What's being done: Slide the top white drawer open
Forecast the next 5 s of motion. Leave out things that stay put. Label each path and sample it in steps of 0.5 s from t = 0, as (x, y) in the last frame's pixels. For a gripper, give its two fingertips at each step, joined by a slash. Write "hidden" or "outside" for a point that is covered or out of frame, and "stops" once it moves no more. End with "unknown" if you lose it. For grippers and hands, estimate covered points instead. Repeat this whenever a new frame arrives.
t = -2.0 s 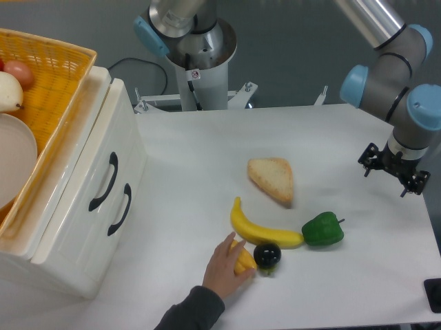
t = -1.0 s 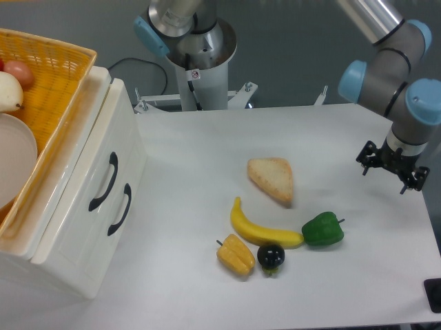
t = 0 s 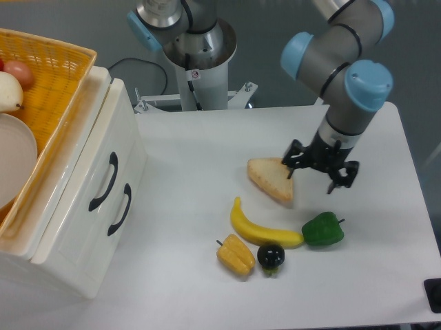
gripper: (324, 189)/(287, 175) (282, 202)/(245, 190) (220, 209)/(182, 197) (187, 197)/(149, 182) (173, 192)/(135, 175) (158, 191)/(120, 172) (150, 191)/(113, 171) (148, 193)/(110, 173) (146, 194)/(109, 174) (144, 195)/(109, 176) (137, 195)/(107, 178)

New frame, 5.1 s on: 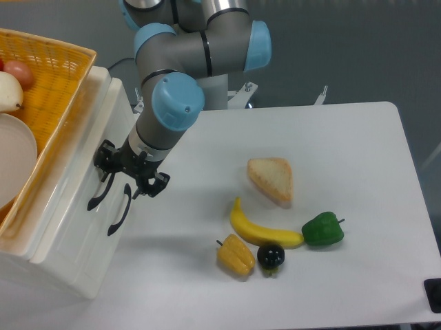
top white drawer: (55, 175) (55, 175) (58, 176) (60, 177) (64, 178) (69, 180) (79, 182) (91, 185) (101, 188) (109, 191) (112, 192)
gripper: (135, 194)/(106, 178) (127, 193)/(103, 179) (123, 191)/(107, 182) (121, 189)/(111, 184) (122, 189)/(112, 184) (127, 190)/(118, 185) (139, 193)/(130, 188) (151, 195)/(141, 190) (161, 200)/(151, 195) (172, 202)/(162, 198) (176, 203)/(166, 198)

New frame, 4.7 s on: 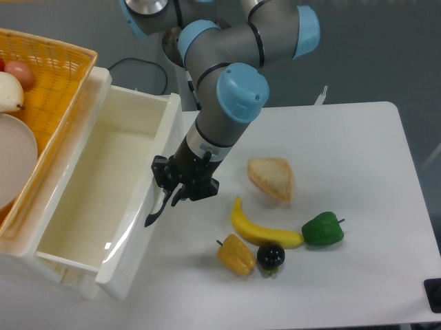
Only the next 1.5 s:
gripper: (175, 203)/(165, 198) (177, 203)/(166, 198) (192, 205)/(168, 196) (251, 208)/(208, 196)

